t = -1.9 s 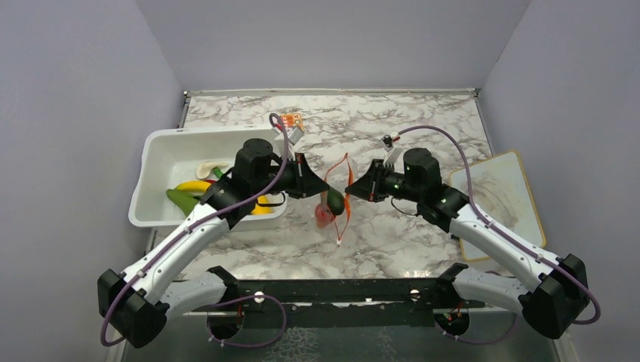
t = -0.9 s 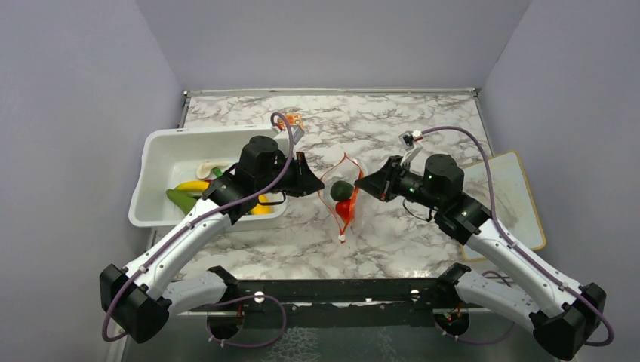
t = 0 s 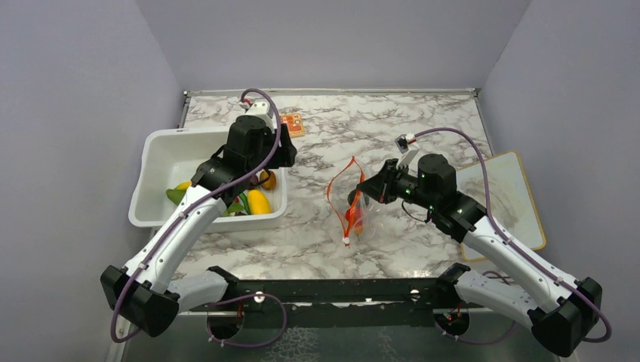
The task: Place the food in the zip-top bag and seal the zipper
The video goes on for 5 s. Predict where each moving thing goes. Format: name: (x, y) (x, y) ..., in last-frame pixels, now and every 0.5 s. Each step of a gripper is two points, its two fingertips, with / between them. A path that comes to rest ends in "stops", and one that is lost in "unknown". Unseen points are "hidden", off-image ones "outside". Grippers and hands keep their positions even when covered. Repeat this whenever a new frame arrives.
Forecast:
dark purple round fruit: (249, 180) (249, 180) (249, 180) (249, 180) (254, 175) (256, 174) (257, 175) (257, 175) (256, 175) (252, 168) (257, 158)
yellow mango: (259, 203) (259, 203) (259, 203) (259, 203) (269, 199) stops
robot's left gripper: (275, 150)/(294, 150) (222, 162)/(242, 153) (212, 187)/(227, 173) (217, 192)/(231, 179) (233, 181)/(239, 176) (233, 174)/(239, 169) (241, 171)/(250, 163) (248, 176)/(259, 167) (249, 177)/(261, 167) (248, 173)/(258, 165) (240, 158)/(252, 152)

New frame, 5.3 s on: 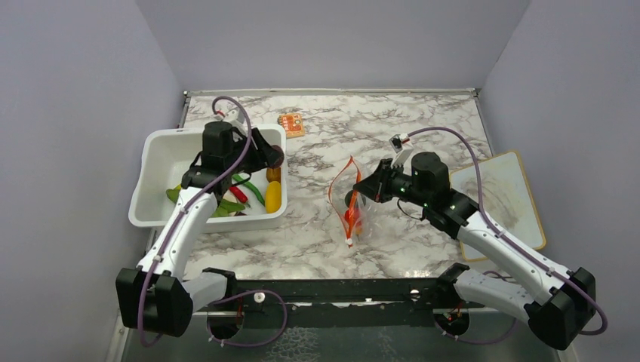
dark purple round fruit: (274, 156) (320, 173) (340, 187) (344, 200) (347, 211) stops
robot's left gripper: (268, 157)/(280, 154) (318, 174)/(327, 174) (338, 190)/(347, 191) (332, 190)/(347, 192) (329, 184)/(347, 187) (294, 155)/(320, 157) (228, 149)/(250, 138) (209, 169)/(216, 158) (207, 170)/(213, 160) (207, 165)/(215, 155) (209, 169)/(217, 159)

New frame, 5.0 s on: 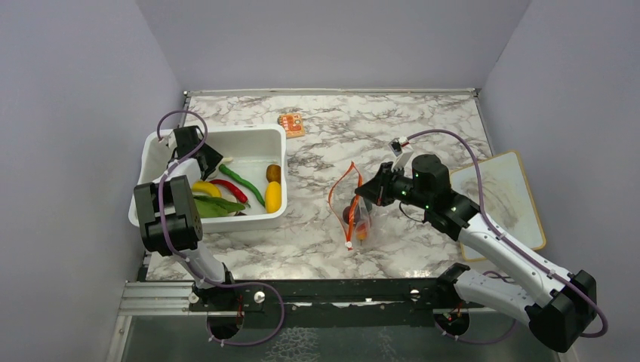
cream mushroom with long stem: (215, 166) (216, 165) (216, 165) (213, 164) (227, 156) (265, 147) (305, 167) (332, 190) (339, 199) (337, 206) (335, 214)
robot's left gripper: (209, 169)/(217, 159) (211, 168)/(220, 159) (213, 167)/(220, 161) (212, 167)/(217, 161) (221, 159)/(226, 155) (260, 148)/(266, 146) (300, 168)/(306, 168) (331, 193)/(337, 196) (332, 186)/(336, 193) (336, 195)/(338, 203) (334, 193)/(337, 212)

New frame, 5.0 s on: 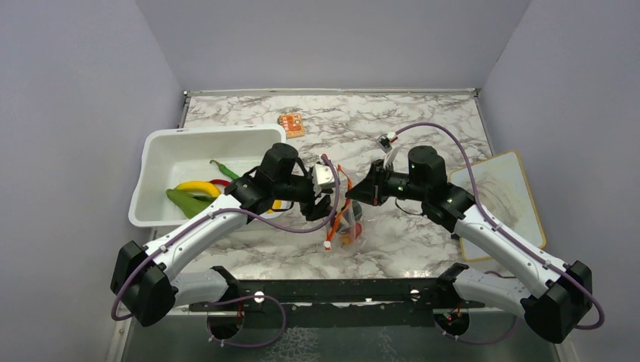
clear zip-top bag with orange zipper: (346, 211) (346, 209) (346, 204) (350, 203) (358, 203) (358, 201) (360, 200) (360, 201) (359, 204) stops
dark green avocado: (353, 209) (352, 206) (356, 201) (360, 199) (366, 201) (367, 200) (369, 199) (370, 200) (369, 206) stops
red round fruit: (354, 229) (357, 228) (362, 222) (367, 221) (374, 220) stops
dark purple round fruit: (343, 221) (349, 219) (354, 214) (358, 213) (365, 215) (364, 214) (366, 213) (366, 214) stops
cream mushroom with long stem: (335, 214) (337, 217) (342, 209) (347, 208) (354, 209) (353, 209) (355, 207) (356, 208) (358, 210) stops
brown kiwi: hidden hidden hidden (273, 174) (273, 174) (273, 174) (273, 172) (273, 166) (279, 159) (285, 152) (327, 175)
robot's left gripper: (334, 193)/(337, 212) (326, 179)/(334, 202) (279, 153)/(307, 169) (230, 157)/(261, 158) (241, 160)/(260, 159) (259, 167)/(277, 167) (264, 175)/(280, 175) (262, 170)/(274, 169) (256, 157)/(268, 157) (279, 160)/(290, 162) (325, 181)/(333, 186)
robot's right gripper: (346, 193)/(347, 193) (348, 192)/(348, 192) (355, 190)/(355, 190) (360, 185)/(361, 184) (365, 186)/(365, 186) (364, 184)/(365, 184) (366, 184)/(367, 183) (368, 184)/(368, 184) (364, 189)/(365, 189) (358, 190)/(359, 190) (358, 188)/(358, 188)

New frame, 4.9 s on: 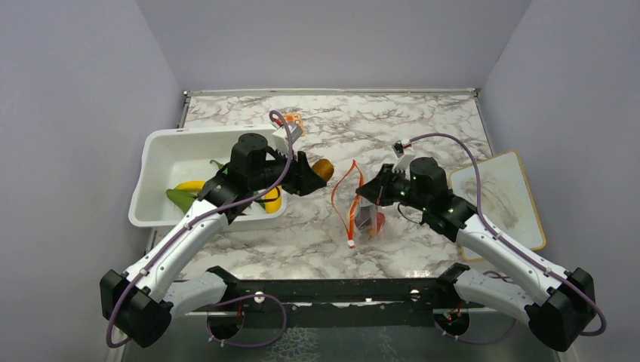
dark green avocado: (367, 211) (366, 210) (365, 210) (365, 211) (365, 211) (364, 208) (361, 203) (356, 198) (356, 198) (359, 200) (362, 202)
brown kiwi: (322, 170) (341, 188) (343, 195) (346, 202) (345, 205) (344, 205) (341, 203) (339, 201) (340, 205) (343, 208) (345, 210)
robot's left gripper: (317, 177)/(326, 182) (335, 195)/(343, 200) (338, 202)/(346, 206) (335, 200)/(346, 205) (333, 198)/(346, 205) (325, 176)/(340, 183) (293, 162)/(312, 168) (245, 162)/(267, 160) (219, 167)/(240, 160) (217, 167)/(232, 160) (214, 170)/(229, 162)

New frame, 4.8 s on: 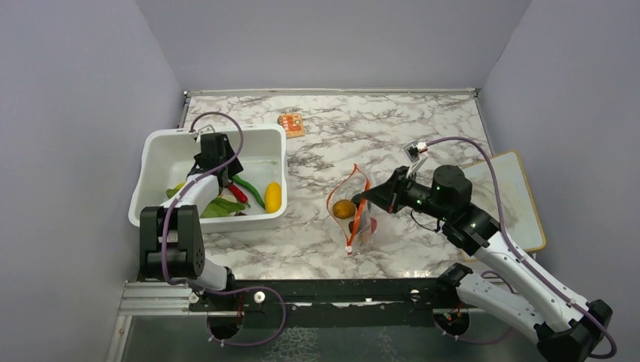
clear zip-top bag with orange zipper: (352, 209) (353, 207) (351, 203) (353, 206) (355, 210) (357, 214) (356, 212) (355, 212) (348, 212) (340, 210) (337, 211)
dark green avocado: (360, 201) (362, 201) (361, 198) (362, 200) (363, 203) (364, 206) (363, 205) (362, 206) (356, 206) (347, 205) (344, 205)
red round fruit: (369, 225) (373, 224) (371, 221) (372, 223) (373, 227) (374, 230) (374, 230) (373, 230) (367, 230) (358, 230) (355, 229)
dark purple round fruit: (356, 227) (360, 224) (358, 220) (359, 223) (360, 227) (361, 231) (360, 231) (359, 231) (353, 231) (344, 230) (342, 229)
brown kiwi: (344, 209) (345, 207) (343, 203) (345, 206) (347, 209) (349, 213) (348, 213) (346, 214) (339, 213) (331, 212) (328, 212)
long green chili pepper: (245, 183) (245, 183) (245, 183) (245, 182) (245, 181) (247, 179) (255, 173) (264, 163) (283, 162) (309, 164) (330, 163)
yellow mango: (273, 197) (273, 197) (273, 197) (269, 198) (263, 200) (257, 202) (259, 205) stops
robot's left gripper: (219, 172)/(234, 165) (212, 169)/(227, 161) (217, 172)/(228, 166) (219, 169)/(224, 166) (223, 170)/(228, 167) (227, 156)/(232, 153) (245, 139)/(251, 138) (245, 117)/(251, 117) (283, 126)/(288, 127) (309, 120)/(312, 123) (331, 121)/(335, 125)
robot's right gripper: (363, 192)/(363, 192) (363, 189)/(363, 189) (361, 186)/(361, 185) (362, 185)/(362, 185) (364, 193)/(365, 192) (364, 196)/(365, 196) (362, 195)/(363, 195) (362, 195)/(362, 195) (354, 195)/(355, 195) (347, 192)/(348, 192) (345, 191)/(346, 191)

